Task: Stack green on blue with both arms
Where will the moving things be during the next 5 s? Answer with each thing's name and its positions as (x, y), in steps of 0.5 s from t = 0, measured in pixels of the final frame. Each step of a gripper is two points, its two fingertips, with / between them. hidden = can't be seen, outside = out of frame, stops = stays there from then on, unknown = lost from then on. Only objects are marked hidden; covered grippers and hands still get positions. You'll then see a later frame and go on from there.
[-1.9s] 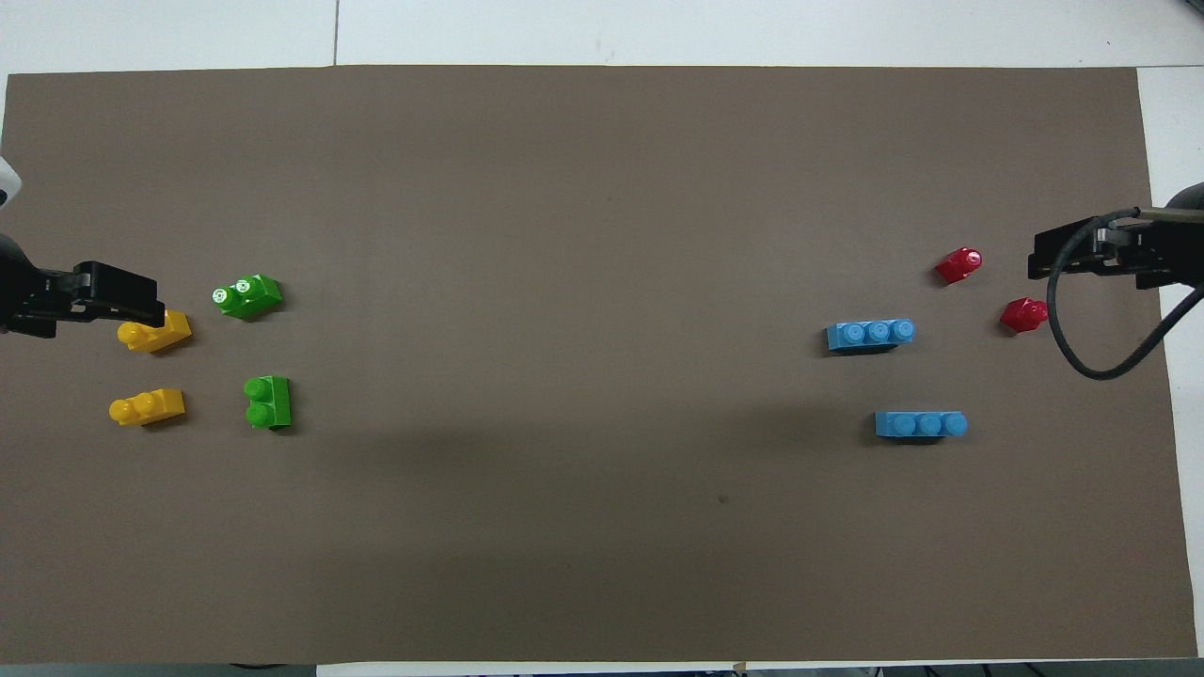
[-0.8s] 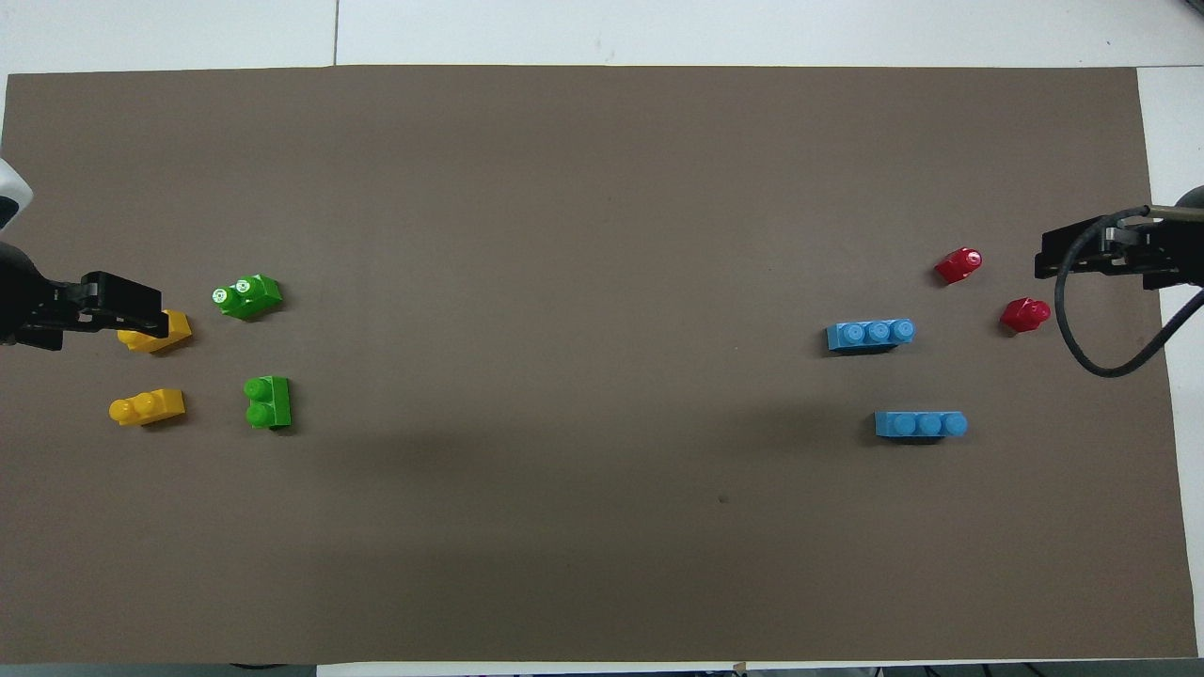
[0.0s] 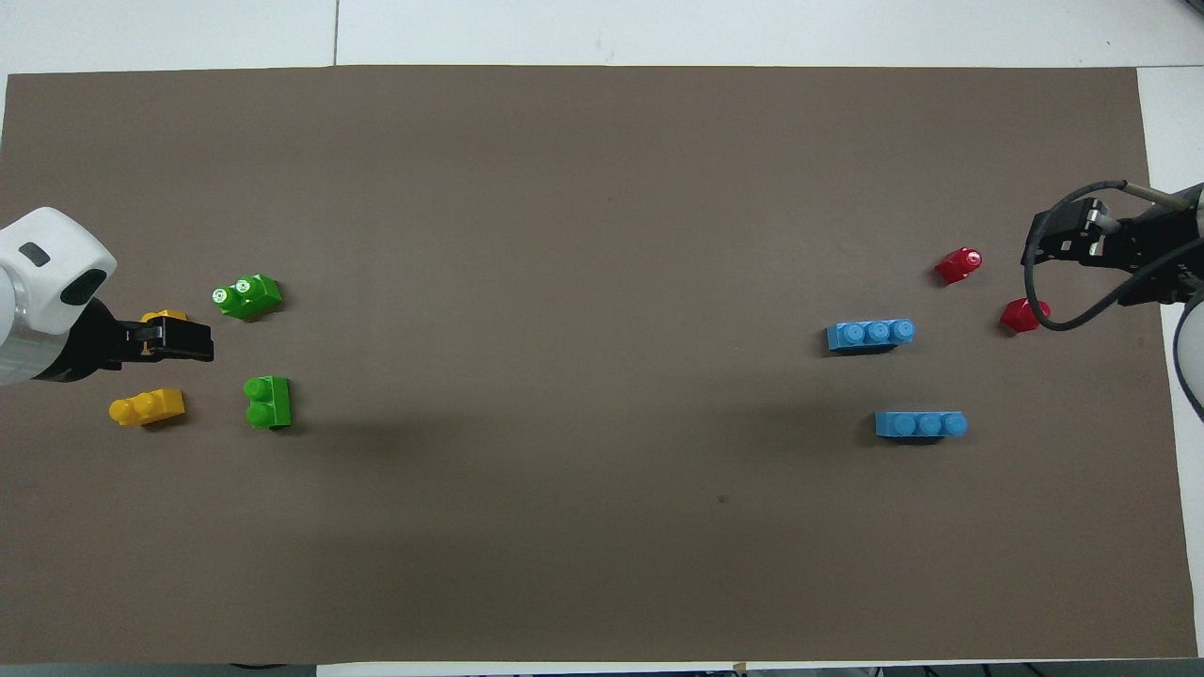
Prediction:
green brick: (269, 401) (269, 401) (269, 401) (269, 401) (269, 401) (269, 401) (269, 399) (264, 379) (276, 366) (311, 358) (341, 354)
long blue brick: (871, 335) (871, 335) (871, 335) (871, 335) (871, 335) (871, 335) (871, 335) (871, 335) (871, 335) (870, 330) (869, 302)
robot's left gripper: (202, 348)/(114, 357) (243, 369)/(165, 377) (265, 384)/(192, 392) (281, 386)/(211, 393) (291, 393)/(223, 401) (290, 400)/(237, 407) (277, 399)/(253, 403) (262, 362)/(237, 371) (289, 348)/(268, 366) (317, 339)/(302, 362) (343, 337)/(333, 362)
robot's right gripper: (1124, 290)/(1031, 255) (1058, 323)/(998, 255) (978, 317)/(959, 238) (940, 322)/(930, 249) (907, 347)/(895, 279) (898, 367)/(887, 301) (895, 371)/(883, 307) (895, 364)/(885, 305) (888, 358)/(883, 305) (882, 344)/(880, 317) (883, 316)/(883, 291)

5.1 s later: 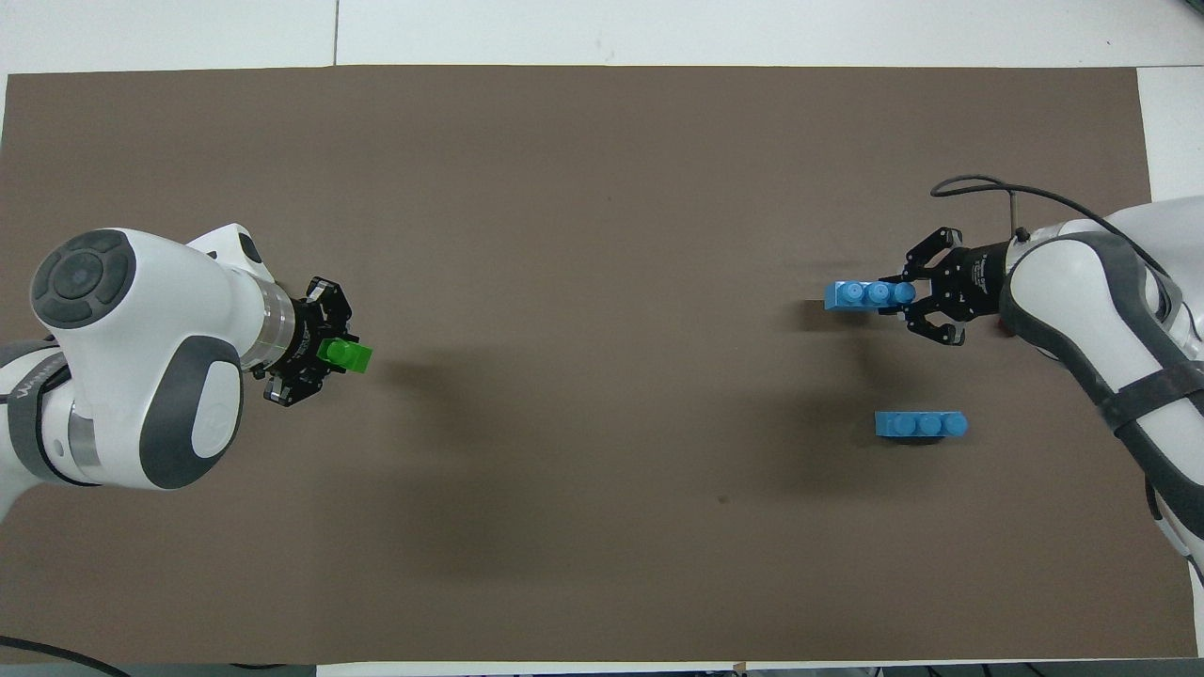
green brick: (344, 354) (375, 347) (383, 330) (425, 323) (495, 341) (544, 351) (560, 350) (562, 348) (563, 348) hidden hidden
long blue brick: (869, 295) (717, 285) (603, 328) (581, 348) stops
robot's left gripper: (348, 336)/(338, 362) (377, 329)/(370, 355) (382, 312)/(378, 339) (413, 305)/(417, 332) (490, 326)/(494, 354) (541, 333)/(542, 360) (559, 331)/(560, 357) (559, 328)/(562, 354) (560, 329)/(562, 355) (568, 334)/(568, 360) (569, 335)/(567, 360)
robot's right gripper: (880, 308)/(879, 283) (732, 296)/(731, 269) (616, 343)/(617, 317) (591, 368)/(591, 343) stops

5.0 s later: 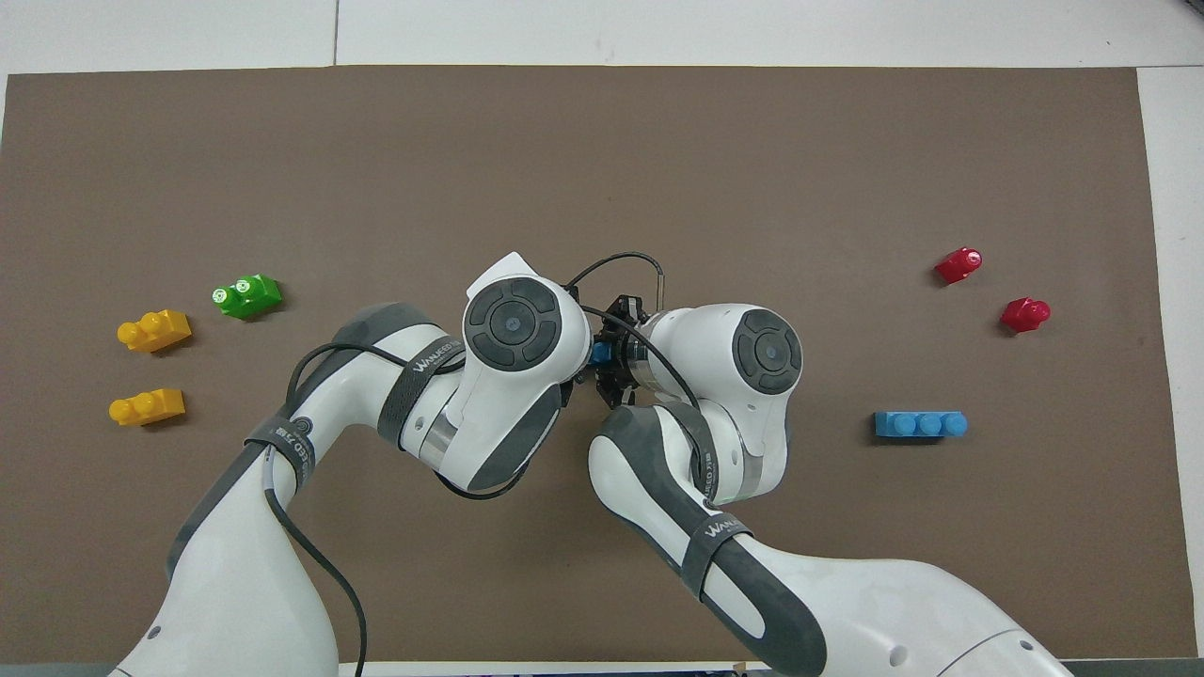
robot's left gripper: (569, 335)/(567, 359) (560, 328)/(554, 379) (506, 284)/(504, 356) (415, 270)/(407, 350) (259, 260)/(231, 344) (177, 296)/(105, 360) (195, 298)/(116, 352) (179, 304)/(82, 331) (173, 280)/(73, 303) (193, 280)/(93, 298) (178, 274)/(77, 290)
robot's right gripper: (592, 364)/(594, 340) (595, 361)/(598, 336) (599, 372)/(604, 318) (600, 364)/(607, 302) (652, 331)/(662, 262) (761, 302)/(738, 221) (956, 276)/(887, 215) (1143, 292)/(1038, 273) (1178, 317)/(1068, 302) stops

